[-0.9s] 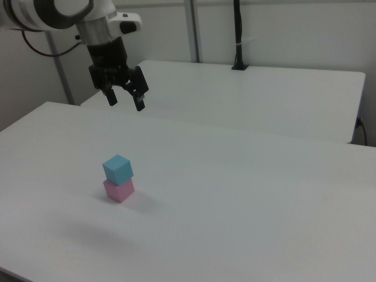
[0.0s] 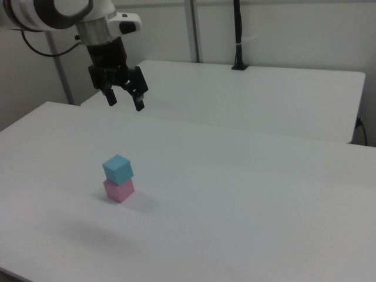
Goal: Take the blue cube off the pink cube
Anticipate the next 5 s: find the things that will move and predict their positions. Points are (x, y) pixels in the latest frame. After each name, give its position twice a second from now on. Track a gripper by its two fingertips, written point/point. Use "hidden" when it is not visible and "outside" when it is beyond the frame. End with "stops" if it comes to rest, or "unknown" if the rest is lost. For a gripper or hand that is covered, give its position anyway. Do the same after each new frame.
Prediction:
blue cube: (118, 170) (118, 170) (118, 170) (118, 170) (118, 170) (135, 172) (158, 174) (177, 177) (184, 184) (190, 190) (194, 196)
gripper: (140, 109)/(115, 105) (142, 115)/(112, 116) (127, 150)/(101, 145) (123, 167)/(104, 160) (123, 171)/(106, 164) (123, 170)/(112, 165) (152, 163)/(138, 158) (187, 182)/(171, 177) (199, 198)/(184, 194) (207, 186)/(182, 180) (171, 124)/(148, 117)

